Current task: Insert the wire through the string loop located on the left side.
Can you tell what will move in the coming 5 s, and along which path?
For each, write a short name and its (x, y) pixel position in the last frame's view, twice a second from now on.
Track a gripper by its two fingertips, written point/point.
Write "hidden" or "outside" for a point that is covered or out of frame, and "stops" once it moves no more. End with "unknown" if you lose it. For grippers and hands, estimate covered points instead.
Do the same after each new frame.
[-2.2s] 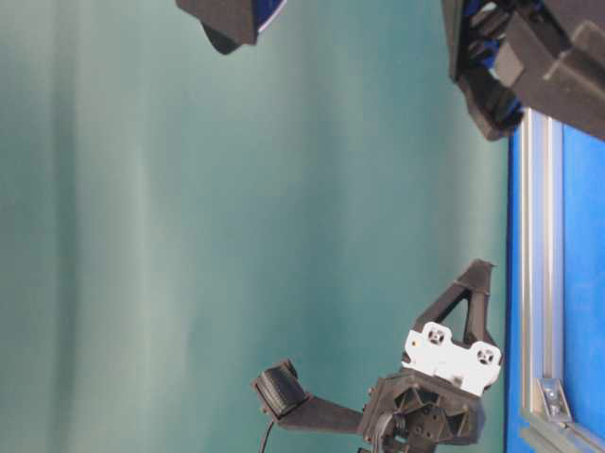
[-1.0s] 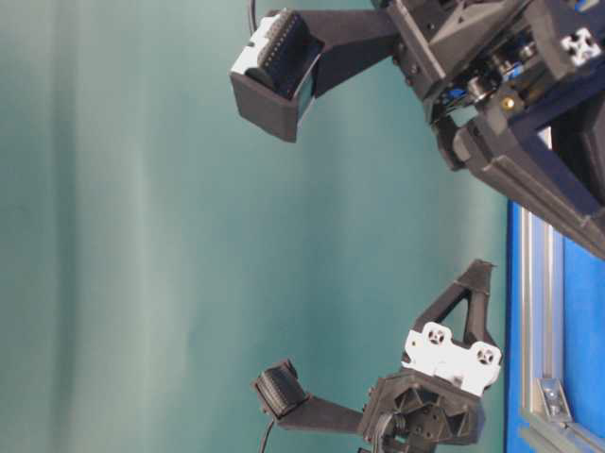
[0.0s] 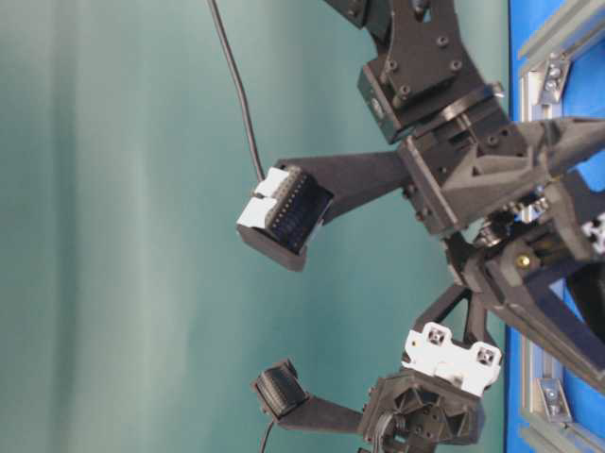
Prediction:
left gripper: (487, 262)/(481, 260) (483, 261)/(477, 260) (483, 261)/(477, 260) (483, 261)/(477, 260) (483, 261)/(477, 260) (483, 261)/(477, 260) (483, 261)/(477, 260) (474, 306)/(469, 304) outside outside outside

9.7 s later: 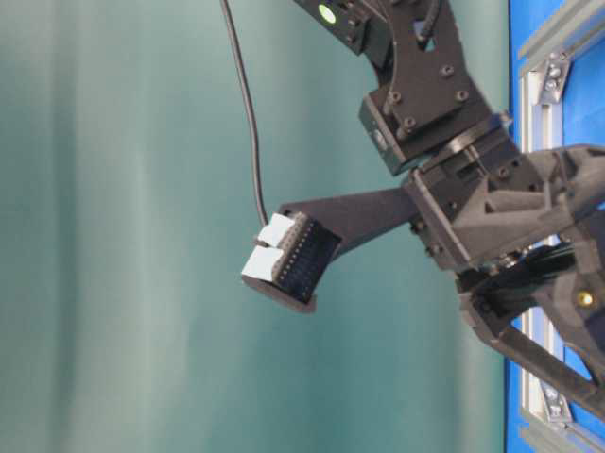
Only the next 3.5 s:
right gripper: outside outside outside outside (573, 451)/(560, 451) (469, 432)/(456, 436) (414, 421)/(400, 428) (413, 421)/(400, 428)

